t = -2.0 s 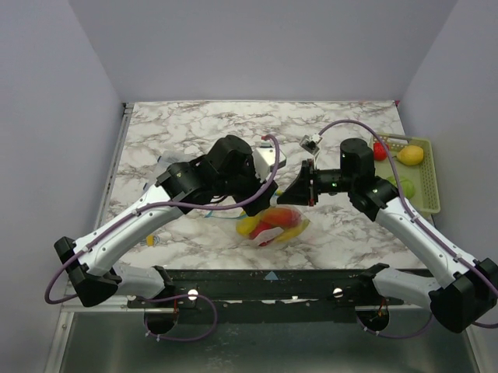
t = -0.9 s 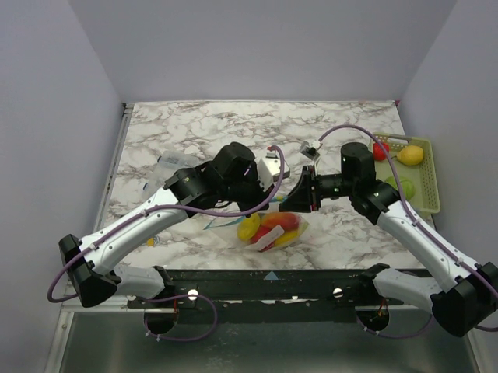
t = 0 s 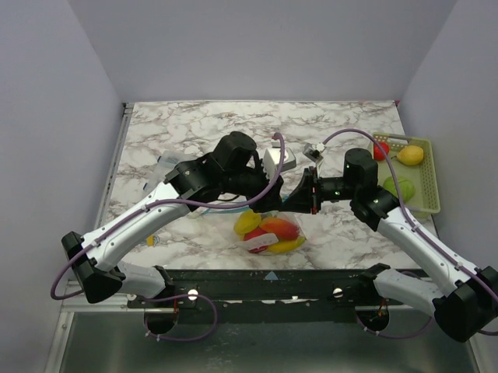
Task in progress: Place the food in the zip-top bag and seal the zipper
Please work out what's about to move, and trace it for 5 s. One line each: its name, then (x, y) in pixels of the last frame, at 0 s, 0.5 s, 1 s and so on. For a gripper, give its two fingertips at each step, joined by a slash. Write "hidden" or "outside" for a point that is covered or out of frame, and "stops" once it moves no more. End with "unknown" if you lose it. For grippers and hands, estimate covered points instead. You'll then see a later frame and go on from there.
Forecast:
clear zip-top bag filled with fruit: (262, 229) (263, 228) (265, 225) (264, 224) (260, 226) (259, 225) (259, 225) (258, 225) (249, 218) (240, 211) (235, 216)
robot's left gripper: (282, 201)/(284, 206) (283, 203)/(283, 203) (281, 204)/(281, 205) (270, 189)/(277, 199) (276, 188)/(280, 198) (279, 193)/(282, 198) (277, 195)/(278, 197) (275, 195)/(276, 196) (260, 180)/(261, 181) (251, 181)/(252, 182) (247, 188)/(248, 189)
robot's right gripper: (279, 208)/(279, 208) (279, 208)/(279, 208) (281, 198)/(281, 198) (279, 204)/(279, 204) (276, 206)/(276, 206) (276, 206)/(276, 206) (272, 203)/(272, 203) (271, 201)/(271, 201) (256, 182)/(256, 182) (247, 173)/(247, 173) (246, 158)/(246, 156)

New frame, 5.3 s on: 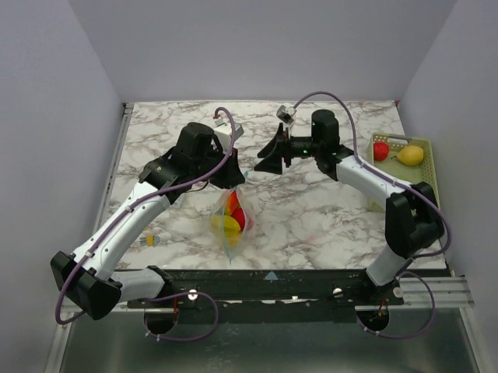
clear zip-top bag filled with fruit: (233, 219) (235, 220) (235, 221) (235, 221) (234, 219) (233, 219) (233, 220) (232, 221) (233, 220) (233, 218) (237, 208)
robot's left gripper: (244, 179)/(245, 179) (249, 182)/(251, 183) (250, 183)/(251, 184) (249, 183)/(250, 184) (244, 178)/(245, 179) (240, 181)/(241, 182) (230, 194)/(231, 195) (234, 187)/(236, 188) (235, 188)/(237, 189) (235, 186)/(237, 187) (234, 177)/(235, 178)
robot's right gripper: (254, 169)/(256, 157) (256, 190)/(252, 171) (249, 193)/(246, 184) (243, 191)/(243, 191) (238, 185)/(238, 185) (239, 181)/(239, 181) (246, 170)/(246, 164) (245, 186)/(239, 165) (240, 192)/(236, 181) (235, 183)/(235, 183) (234, 164)/(234, 164)

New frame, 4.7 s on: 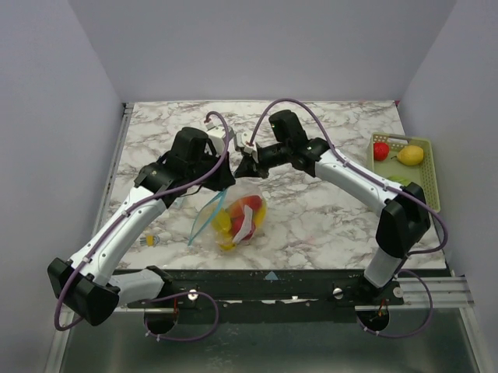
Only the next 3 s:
clear zip-top bag filled with fruit: (233, 217) (240, 203) (244, 191) stops
robot's left gripper: (234, 181)/(235, 182) (234, 176)/(236, 177) (229, 184)/(230, 185) (223, 203)/(225, 203) (217, 207)/(229, 210) (205, 188)/(226, 197) (156, 168)/(187, 183)
robot's right gripper: (234, 174)/(234, 174) (238, 155)/(238, 155) (242, 144)/(242, 144) (244, 142)/(244, 142) (251, 142)/(254, 130) (270, 135)/(290, 115) (339, 133)/(367, 134)

